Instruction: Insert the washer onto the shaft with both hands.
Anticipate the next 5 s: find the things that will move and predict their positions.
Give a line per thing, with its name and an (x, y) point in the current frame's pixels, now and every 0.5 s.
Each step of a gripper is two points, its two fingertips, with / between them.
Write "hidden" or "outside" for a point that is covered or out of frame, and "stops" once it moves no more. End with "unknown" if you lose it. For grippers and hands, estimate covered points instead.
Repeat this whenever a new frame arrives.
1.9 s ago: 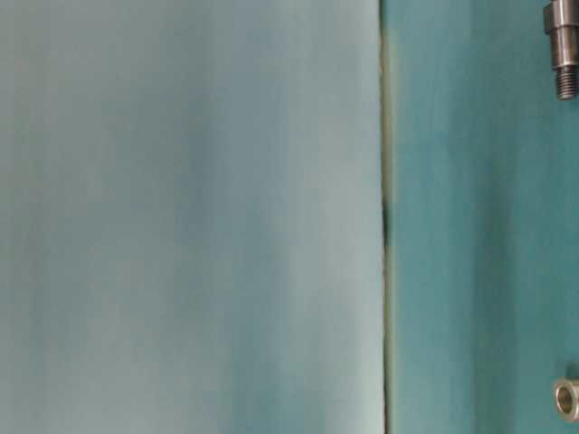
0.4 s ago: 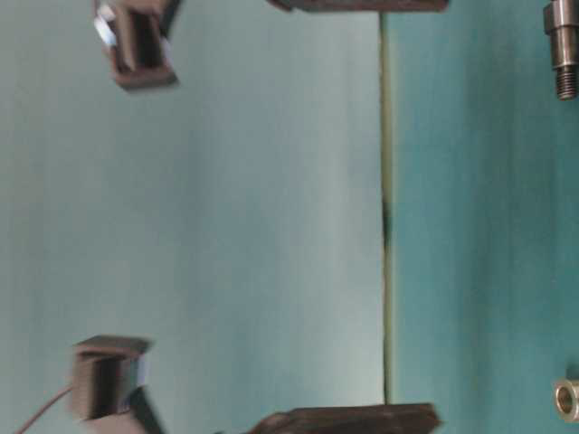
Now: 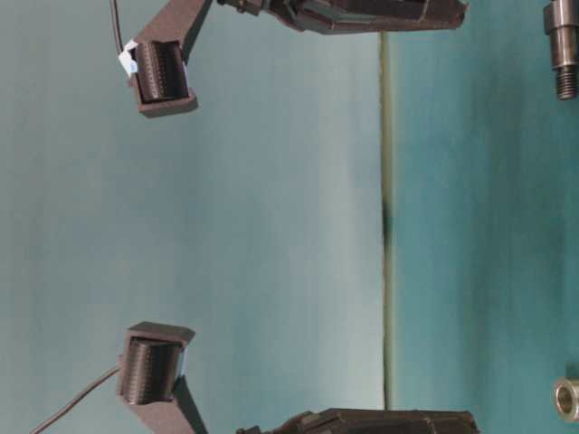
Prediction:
left gripper: (478, 429)/(470, 419) (527, 430)/(492, 411) (566, 426)/(516, 402) (577, 419)/(538, 394) (577, 417)/(548, 391) (577, 416)/(551, 391) (577, 418)/(553, 389) (577, 421)/(556, 387) (577, 421)/(559, 387) (577, 424)/(561, 391) (577, 430)/(561, 399)
right gripper: (467, 9)/(459, 19) (516, 3)/(475, 27) (552, 0)/(494, 34) (571, 0)/(519, 39) (577, 0)/(536, 41) (577, 0)/(541, 42) (577, 0)/(543, 40) (577, 0)/(544, 38) (577, 0)/(545, 37) (577, 0)/(545, 36) (577, 0)/(537, 36)

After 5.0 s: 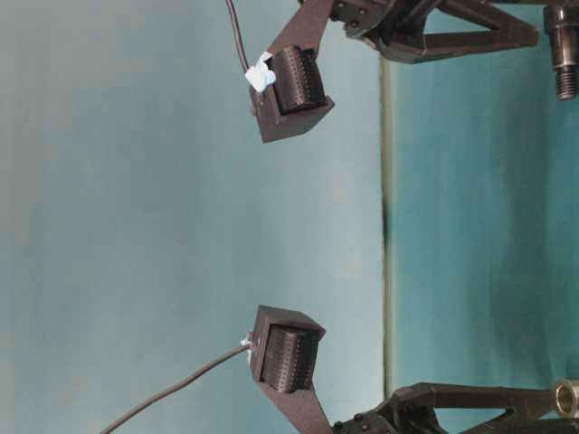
threaded steel shaft: (564, 45) (564, 45) (564, 45) (564, 46) (565, 46) (565, 46) (565, 47) (542, 56) (493, 75) (479, 78) (476, 86)
silver ring washer: (568, 399) (568, 399) (568, 399) (569, 398) (570, 397) (571, 396) (570, 396) (535, 384) (447, 341) (427, 314) (422, 273)
left gripper: (577, 430)/(561, 399) (577, 430)/(561, 399) (577, 430)/(561, 399) (577, 422)/(562, 397) (577, 414)/(562, 395) (577, 406)/(563, 392) (577, 407)/(562, 392) (546, 395)/(527, 383) (458, 349)/(444, 342) (435, 319)/(424, 315) (428, 276)/(420, 273)
right gripper: (577, 0)/(537, 36) (577, 0)/(533, 37) (577, 0)/(546, 24) (577, 4)/(550, 25) (577, 8)/(554, 27) (577, 13)/(558, 29) (577, 14)/(557, 29) (561, 22)/(540, 35) (519, 45)/(502, 50) (510, 50)/(493, 53) (509, 62)/(492, 64)

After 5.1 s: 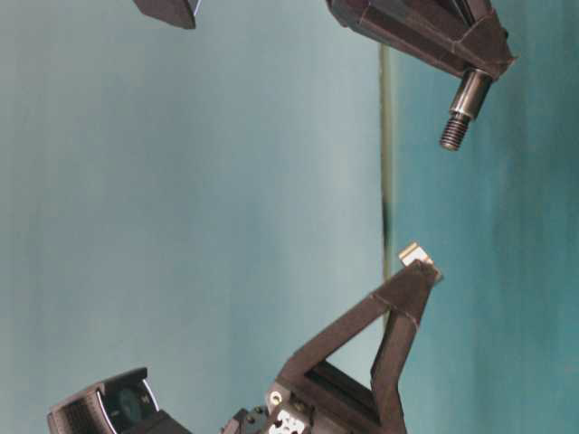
threaded steel shaft: (475, 89) (488, 98) (481, 115) (473, 124) (469, 126) (464, 130) (466, 134) (472, 134) (477, 135) (476, 147) (476, 147)
silver ring washer: (421, 263) (428, 230) (430, 209) (426, 195) (426, 188) (432, 182) (441, 165) (455, 161) (470, 157) (477, 149) (477, 148)
left gripper: (426, 266)/(419, 263) (433, 230)/(426, 230) (433, 207)/(428, 209) (428, 192)/(425, 195) (429, 185)/(424, 188) (435, 178)/(431, 182) (446, 159)/(441, 164) (461, 155)/(456, 160) (476, 151)/(471, 156) (483, 144)/(477, 149) (483, 143)/(477, 148)
right gripper: (508, 65)/(491, 67) (523, 77)/(505, 78) (516, 96)/(497, 94) (508, 106)/(488, 102) (504, 109)/(485, 105) (500, 115)/(480, 109) (502, 122)/(481, 115) (504, 121)/(483, 114) (507, 121)/(486, 114) (508, 134)/(489, 126) (509, 134)/(489, 126)

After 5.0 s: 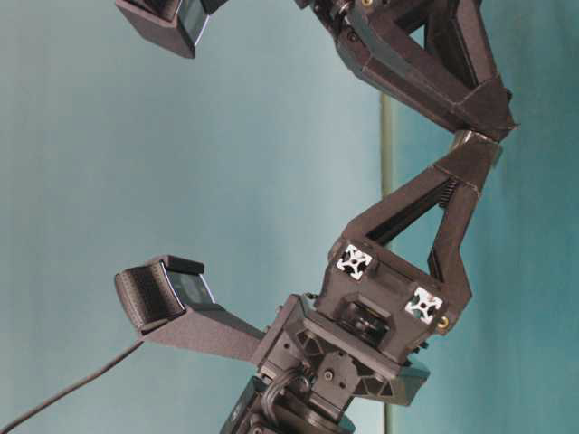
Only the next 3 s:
threaded steel shaft: (476, 147) (485, 151) stops
silver ring washer: (477, 148) (486, 147) stops
left gripper: (483, 143)/(477, 148) (461, 132)/(470, 142) (431, 208)/(427, 212) (431, 300)/(425, 300) (430, 312)/(420, 310) (429, 325)/(415, 320) (429, 332)/(412, 325)
right gripper: (509, 134)/(489, 126) (514, 130)/(494, 125) (518, 127)/(497, 123) stops

